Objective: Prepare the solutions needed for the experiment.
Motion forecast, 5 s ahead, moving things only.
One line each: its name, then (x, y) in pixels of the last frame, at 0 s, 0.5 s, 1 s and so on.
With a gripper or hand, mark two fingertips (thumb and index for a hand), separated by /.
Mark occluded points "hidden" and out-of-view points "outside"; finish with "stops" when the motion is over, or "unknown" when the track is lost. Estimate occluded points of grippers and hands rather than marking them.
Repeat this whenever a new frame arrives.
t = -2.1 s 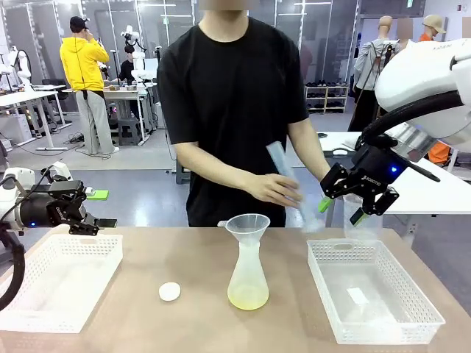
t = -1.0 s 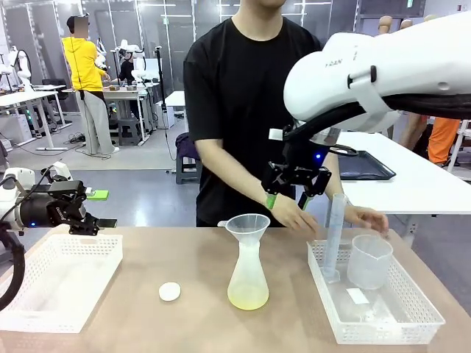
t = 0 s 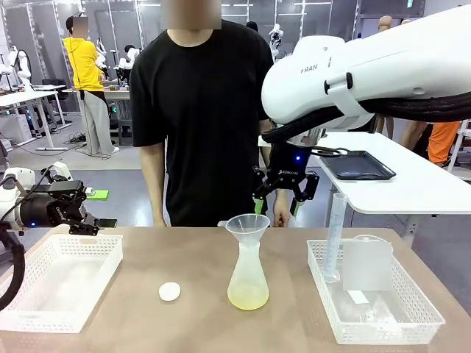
hand on the left: (166, 230)/(161, 237) (171, 230)/(166, 237) (175, 230)/(171, 237) (180, 229)/(176, 237) (179, 229)/(175, 237) (177, 229)/(173, 237) stops
robot's right gripper: (291, 214)/(258, 211) (295, 214)/(262, 209) (295, 216)/(263, 209) (295, 218)/(262, 210) (295, 218)/(263, 210) (292, 222)/(260, 215) (290, 225)/(257, 217) (285, 228)/(253, 219) (286, 226)/(254, 217) (286, 226)/(254, 217) (283, 233)/(253, 226)

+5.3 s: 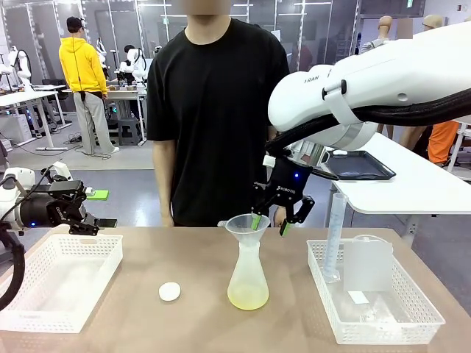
clear plastic funnel: (247, 232) (248, 232) (246, 232) (244, 227) (243, 216) (241, 200) (250, 188) (290, 188) (346, 194) (360, 197) (364, 222)
hand on the right: (275, 225)/(280, 229) (275, 225)/(280, 229) (275, 225)/(280, 229) (275, 225)/(280, 229) (275, 225)/(280, 229) (275, 225)/(280, 229) (275, 225)/(280, 229) (275, 225)/(280, 229) (275, 225)/(280, 229) (266, 214)/(271, 220) (255, 223)/(262, 236)
robot's right gripper: (279, 234)/(256, 228) (269, 232)/(264, 231) (264, 229)/(263, 228) (261, 226)/(260, 226) (262, 215)/(261, 215) (259, 200)/(258, 199) (264, 189)/(263, 189) (313, 182)/(312, 181) (373, 194)/(372, 193) (383, 198)/(381, 197) (379, 210)/(377, 209)

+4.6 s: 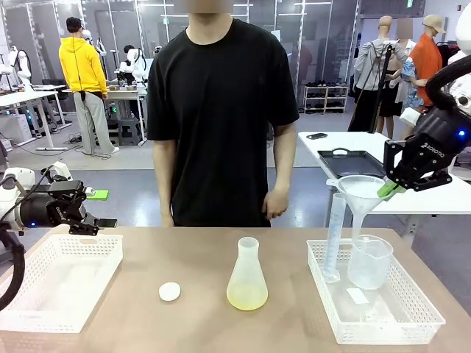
clear plastic funnel: (361, 198) (365, 228) (367, 255) (368, 270) (366, 286) (364, 303) stops
conical flask with yellow liquid: (247, 279) (247, 279) (245, 274) (235, 251) (233, 241) (232, 230) (231, 218) (232, 211) (235, 213) stops
white screw cap: (169, 291) (169, 291) (169, 291) (169, 291) (169, 291) (169, 291) (206, 218) (229, 176) (230, 180) stops
hand on the left: (174, 229)/(169, 237) (174, 229)/(169, 237) (174, 229)/(169, 237) (175, 234)/(170, 242) (177, 258)/(171, 271) (179, 282)/(171, 299) (206, 215)/(206, 219) (222, 176)/(227, 174) (221, 180)/(227, 177) (221, 170)/(229, 160) (220, 174)/(226, 165)
hand on the right: (263, 211)/(269, 218) (252, 226)/(261, 240) (243, 233)/(252, 253) (241, 212)/(241, 231) (240, 201)/(240, 217) (239, 190)/(239, 204) (238, 181)/(235, 195) (238, 176)/(232, 190) (240, 177)/(233, 191) (242, 175)/(236, 189) (242, 175)/(236, 189)
robot's right gripper: (383, 197)/(381, 196) (378, 219)/(377, 218) (388, 254)/(387, 253) (387, 267)/(385, 266) (396, 279)/(376, 267) (396, 281)/(374, 268) (396, 281)/(374, 267) (396, 281)/(374, 267) (396, 280)/(374, 267) (380, 273)/(359, 261) (354, 266)/(336, 250)

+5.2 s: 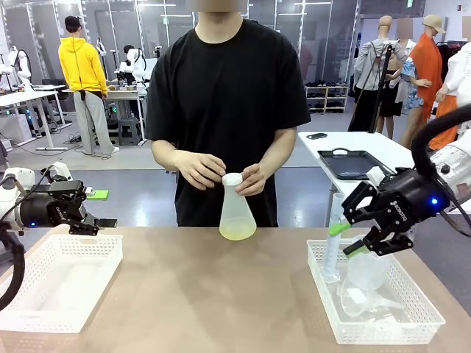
clear graduated cylinder: (334, 239) (334, 239) (334, 239) (334, 239) (334, 239) (334, 239) (334, 239) (334, 239) (334, 239) (334, 239) (331, 204)
clear plastic beaker: (369, 262) (369, 262) (369, 262) (369, 262) (369, 262) (369, 262) (369, 262) (369, 262) (369, 262) (369, 262) (362, 227)
clear plastic funnel: (362, 300) (362, 300) (362, 300) (362, 300) (362, 300) (362, 300) (362, 300) (362, 300) (362, 300) (362, 300) (351, 253)
conical flask with yellow liquid: (237, 211) (233, 214) (225, 230) (213, 264) (208, 278) stops
white screw cap: (232, 179) (230, 181) (222, 197) (211, 231) (207, 244) stops
white perforated basket: (372, 293) (372, 293) (372, 293) (372, 293) (372, 293) (372, 293) (372, 293) (372, 293) (372, 293) (372, 293) (361, 249)
hand on the left: (220, 175)/(225, 168) (231, 174)/(224, 185) (229, 188)/(219, 204) (219, 221)/(206, 237) (201, 233)/(193, 244) (188, 233)/(185, 236) (187, 232)/(182, 235) (216, 245)/(215, 251) (287, 277)/(296, 293) (359, 308)/(378, 335) (341, 255)/(352, 267)
hand on the right: (241, 175)/(236, 189) (239, 177)/(233, 190) (230, 187)/(244, 202) (266, 206)/(271, 214) (275, 217)/(274, 221) (269, 218)/(267, 223) (271, 217)/(271, 223) (281, 218)/(284, 225) (299, 224)/(304, 231) (316, 230)/(325, 237) (316, 206)/(326, 208)
robot's left gripper: (108, 197)/(116, 222) (108, 197)/(116, 222) (108, 197)/(116, 222) (108, 197)/(116, 222) (108, 197)/(116, 222) (108, 197)/(116, 222) (109, 197)/(116, 222) (123, 212)/(128, 210) (127, 217)/(130, 210) (128, 216)/(132, 210) (174, 215)/(182, 200)
robot's right gripper: (346, 256)/(331, 236) (338, 221)/(331, 198) (334, 205)/(331, 182) (331, 211)/(328, 188) stops

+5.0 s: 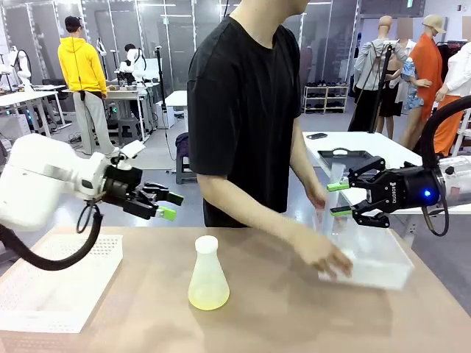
clear graduated cylinder: (331, 204) (326, 149) (333, 143) (339, 139) stops
clear plastic beaker: (362, 227) (347, 165) (353, 157) (357, 150) stops
clear plastic funnel: (351, 253) (343, 182) (350, 169) (356, 160) (356, 162) (356, 163) (357, 163) hidden hidden hidden hidden
white perforated basket: (361, 249) (349, 178) (355, 167) (360, 159) stops
hand on the left: (341, 255)/(352, 267) (339, 177)/(344, 183) (346, 165)/(352, 172) (352, 157)/(358, 163) (350, 160)/(355, 166) (350, 160)/(355, 166) (354, 157)/(360, 165) (358, 157)/(363, 165) (361, 157)/(366, 165) stops
hand on the right: (316, 206)/(326, 208) (318, 152)/(333, 156) (324, 146)/(338, 149) (329, 141)/(341, 143) (328, 143)/(338, 145) (327, 143)/(338, 145) (328, 143)/(338, 145) (330, 143)/(341, 145) (332, 143)/(344, 145) stops
robot's left gripper: (174, 215)/(182, 200) (180, 221)/(189, 204) (181, 222)/(191, 205) (184, 243)/(201, 223) (188, 253)/(208, 234) (191, 259)/(213, 242) (191, 264)/(215, 248) (191, 265)/(216, 250) (194, 269)/(220, 253) (195, 277)/(223, 262) (197, 278)/(226, 264)

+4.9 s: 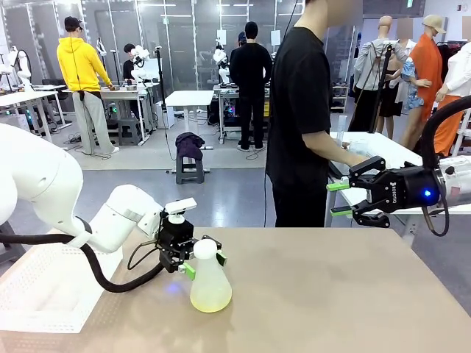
conical flask with yellow liquid: (210, 281) (210, 281) (211, 280) (211, 280) (211, 280) (210, 280) (210, 280) (210, 279) (198, 274) (177, 246) (149, 199)
white screw cap: (205, 248) (205, 248) (210, 246) (210, 246) (209, 246) (209, 246) (208, 246) (208, 244) (199, 239) (179, 210) (144, 162)
robot's left gripper: (196, 278)/(226, 264) (197, 277)/(226, 263) (208, 276)/(236, 261) (207, 272)/(234, 258) (207, 272)/(228, 261) (213, 273)/(227, 266) (219, 273)/(227, 269) (223, 268)/(224, 268) (213, 269)/(222, 266) (191, 236)/(199, 233) (160, 186)/(169, 183)

